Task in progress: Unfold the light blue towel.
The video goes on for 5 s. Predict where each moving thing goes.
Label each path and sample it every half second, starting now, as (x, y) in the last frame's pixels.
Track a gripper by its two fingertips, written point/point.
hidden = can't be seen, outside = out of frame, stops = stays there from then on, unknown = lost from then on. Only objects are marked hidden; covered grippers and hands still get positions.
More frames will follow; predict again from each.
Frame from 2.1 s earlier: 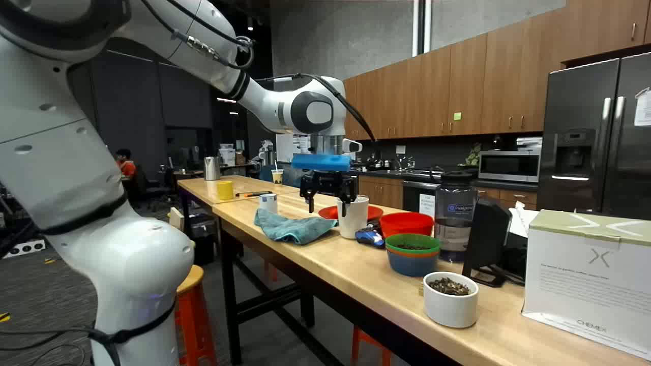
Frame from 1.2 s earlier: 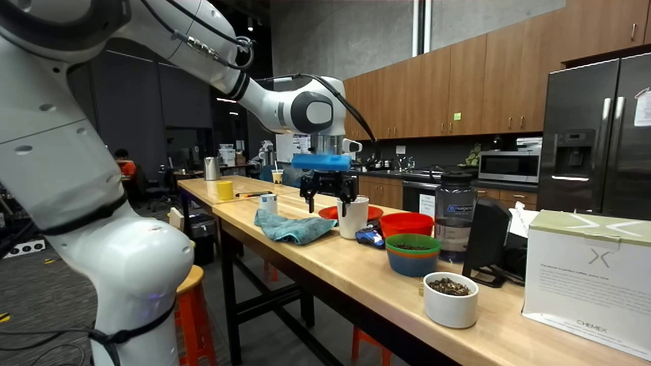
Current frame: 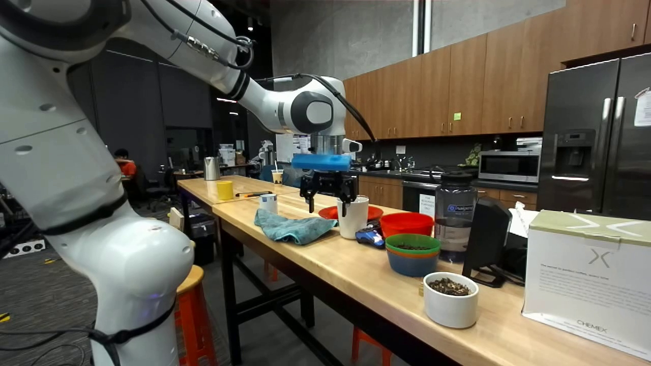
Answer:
light blue towel: (294, 227) (294, 227) (294, 227) (294, 227) (294, 227) (294, 227) (294, 228) (296, 226) (298, 225) (306, 219) (316, 211)
gripper: (343, 217)/(313, 214) (343, 217)/(313, 214) (343, 217)/(313, 214) (341, 220)/(311, 217) (335, 227)/(306, 223) (320, 230)/(292, 225) (310, 235)/(283, 230) (307, 237)/(293, 234) (316, 229)/(313, 229) (345, 210)/(343, 210) (365, 178)/(363, 178)

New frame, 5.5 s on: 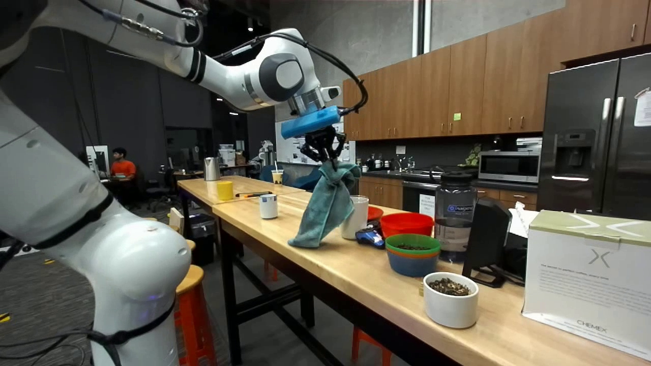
light blue towel: (325, 203) (301, 209) (296, 211) (313, 203) (308, 211) (292, 222) (279, 222) (274, 220) (275, 219) (288, 221) (292, 221)
gripper: (335, 171)/(333, 172) (297, 183)/(295, 183) (302, 187)/(300, 187) (326, 172)/(324, 173) (319, 189)/(317, 189) (283, 214)/(281, 214) (267, 219)/(265, 219) (263, 220)/(261, 220) (265, 219)/(260, 219) (293, 217)/(277, 216) (322, 203)/(298, 203)

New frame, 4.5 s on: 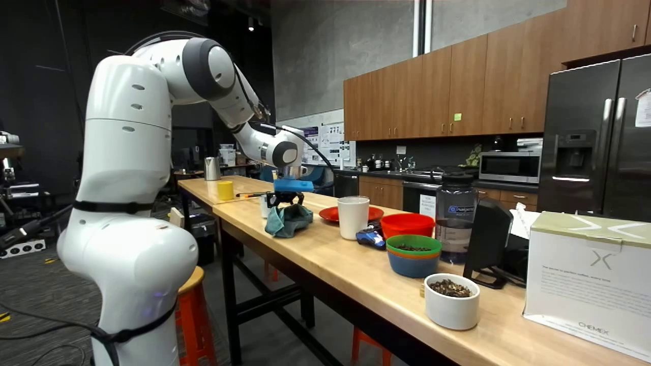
gripper: (291, 217)/(275, 217) (321, 204)/(298, 204) (322, 194)/(299, 194) (322, 193)/(298, 194) (319, 201)/(295, 200) (324, 199)/(299, 199) (314, 203)/(289, 202) (311, 206)/(286, 207) (315, 207)/(290, 211) (310, 209)/(287, 215) (304, 212)/(286, 218)

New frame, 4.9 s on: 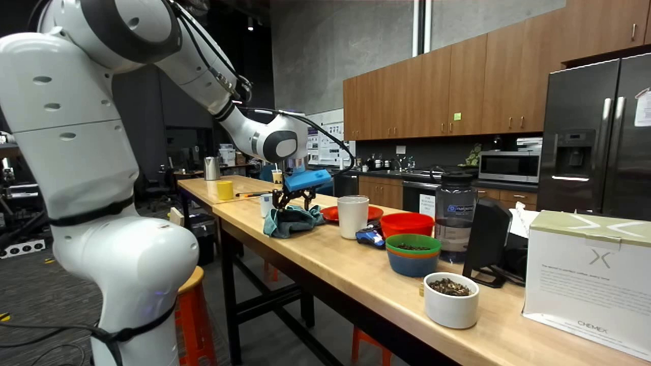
light blue towel: (292, 221) (292, 221) (295, 220) (317, 212) (318, 206) (318, 207) (318, 212) (313, 220) stops
gripper: (306, 211)/(284, 217) (302, 214)/(293, 217) (308, 207)/(308, 207) (331, 186)/(330, 187) (354, 165)/(354, 166) (359, 158)/(358, 158) (364, 177)/(364, 177) (368, 194)/(363, 197) (370, 189)/(352, 197) (359, 172)/(335, 179) (357, 157)/(333, 165)

